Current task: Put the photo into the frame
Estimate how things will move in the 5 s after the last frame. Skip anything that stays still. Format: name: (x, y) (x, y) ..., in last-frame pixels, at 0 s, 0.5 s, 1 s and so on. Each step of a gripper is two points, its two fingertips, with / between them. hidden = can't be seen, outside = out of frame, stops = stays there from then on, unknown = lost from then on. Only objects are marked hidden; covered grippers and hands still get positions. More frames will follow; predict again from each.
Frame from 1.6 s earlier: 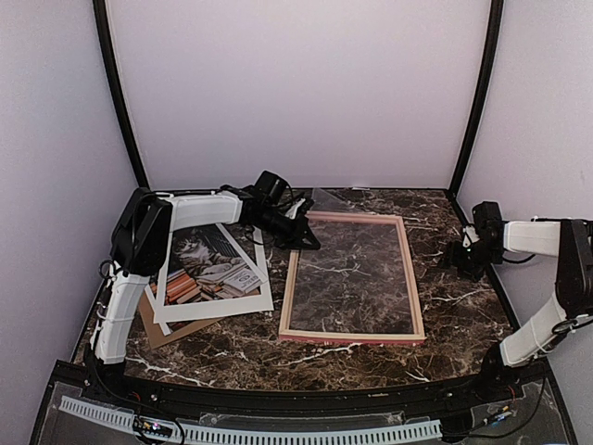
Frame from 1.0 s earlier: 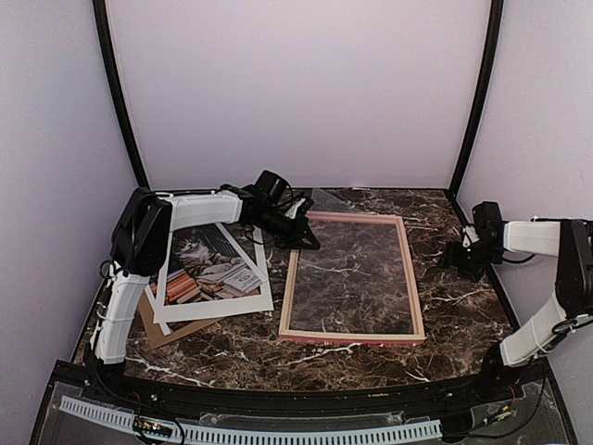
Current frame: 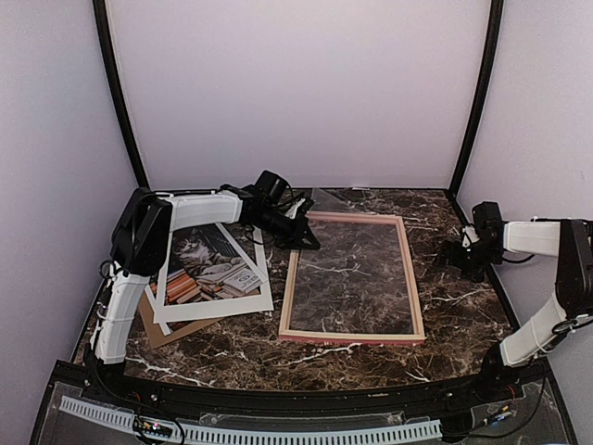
robot's right gripper: (434, 263)/(462, 275) (434, 263)/(462, 275) (434, 263)/(462, 275) (434, 263)/(462, 275) (434, 263)/(462, 275) (434, 263)/(461, 275) (434, 263)/(461, 275) (434, 263)/(461, 275) (433, 263)/(461, 275) (433, 263)/(460, 275) (419, 261)/(446, 271)

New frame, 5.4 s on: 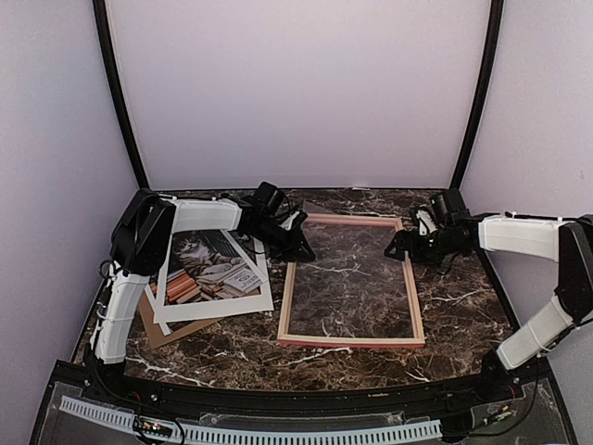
robot's left gripper: (311, 260)/(314, 259) (310, 261)/(315, 259) (308, 262)/(316, 258) (302, 264)/(314, 260) (293, 255)/(308, 252) (283, 249)/(301, 249) (277, 249)/(294, 250) (279, 248)/(296, 249) (278, 251)/(295, 252) stops
robot's right gripper: (385, 253)/(411, 260) (351, 269)/(376, 273) (347, 272)/(373, 277) (348, 273)/(373, 278) (348, 273)/(373, 278) (351, 267)/(378, 272) (377, 247)/(408, 251) (399, 262)/(420, 263) (404, 273)/(418, 273) (407, 277)/(415, 276) (408, 279)/(415, 279)

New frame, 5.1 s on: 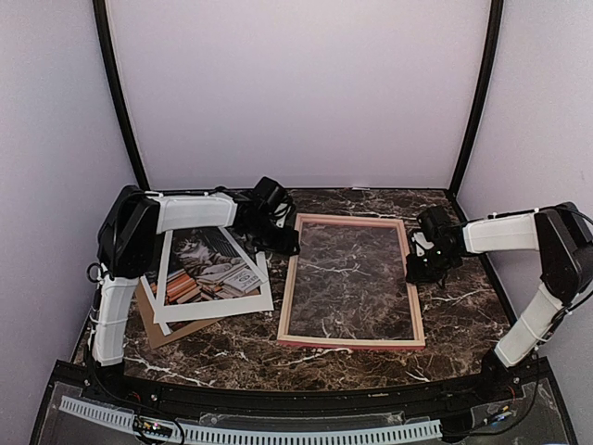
robot's left gripper: (280, 249)/(298, 252) (279, 249)/(297, 253) (279, 248)/(297, 254) (282, 265)/(298, 269) (277, 256)/(297, 259) (274, 229)/(294, 232) (273, 231)/(293, 235) (273, 232)/(292, 236) (270, 228)/(289, 231) stops

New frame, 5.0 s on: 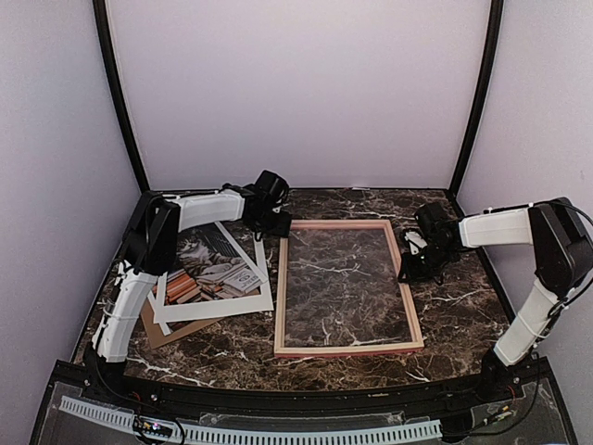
wooden picture frame: (344, 286) (344, 286) (344, 286) (344, 286) (344, 286) (348, 284) (361, 280) (371, 278) stops
clear plastic sheet: (344, 286) (344, 286) (344, 286) (344, 286) (344, 286) (348, 284) (361, 280) (371, 278) stops
robot's left gripper: (268, 227)/(287, 230) (260, 240)/(283, 244) (267, 292)/(292, 300) (265, 314)/(289, 322) (263, 323)/(287, 332) (264, 324)/(288, 333) (264, 313)/(291, 324) (217, 260)/(250, 260) (160, 254)/(188, 245) (147, 260)/(172, 250) (150, 256)/(173, 246)
robot's right gripper: (400, 279)/(407, 279) (400, 278)/(407, 278) (400, 276)/(408, 277) (400, 276)/(408, 277) (400, 276)/(408, 277) (402, 275)/(409, 276) (412, 273)/(419, 274) (428, 272)/(438, 272) (414, 247)/(438, 249) (341, 247)/(363, 246) (286, 275)/(308, 271)

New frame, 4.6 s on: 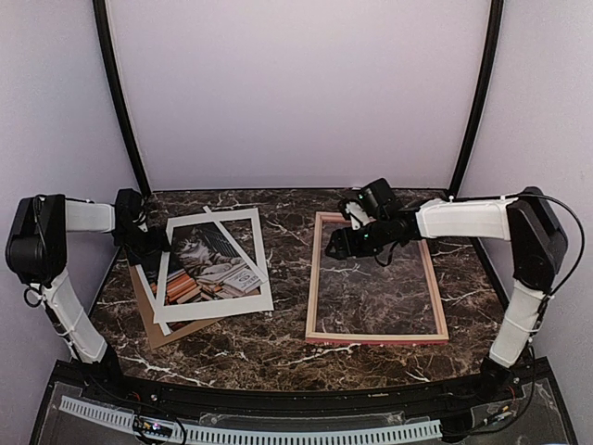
white mat border: (213, 264) (213, 264) (215, 264) (230, 266) (243, 268) stops
robot's left gripper: (147, 260)/(172, 249) (150, 255)/(174, 245) (163, 251)/(180, 243) (180, 252)/(193, 246) (192, 251)/(203, 245) (187, 255)/(200, 247) (188, 256)/(201, 248) (196, 254)/(207, 245) (198, 245)/(208, 236) (185, 246)/(200, 237) (189, 255)/(203, 247)
robot's right gripper: (326, 253)/(348, 251) (285, 277)/(306, 273) (281, 275)/(302, 273) (280, 272)/(302, 271) (282, 272)/(302, 271) (283, 271)/(302, 271) (283, 271)/(301, 270) (283, 270)/(301, 270) (283, 270)/(301, 270) (285, 270)/(304, 270) (288, 271)/(307, 271)

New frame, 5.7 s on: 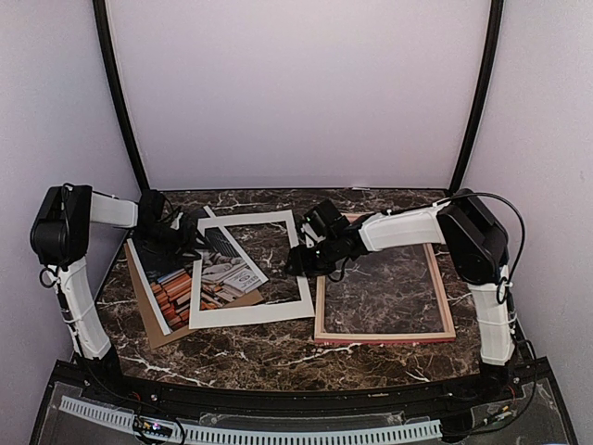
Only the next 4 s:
robot's left gripper: (201, 257)/(211, 247) (192, 257)/(206, 247) (189, 254)/(204, 243) (181, 258)/(197, 248) (187, 262)/(200, 252) (197, 262)/(207, 252) (203, 262)/(215, 255) (206, 263)/(213, 262) (206, 262)/(208, 262)
robot's right gripper: (287, 271)/(306, 271) (287, 271)/(306, 271) (286, 272)/(305, 272) (283, 273)/(302, 274) (278, 273)/(296, 275) stops

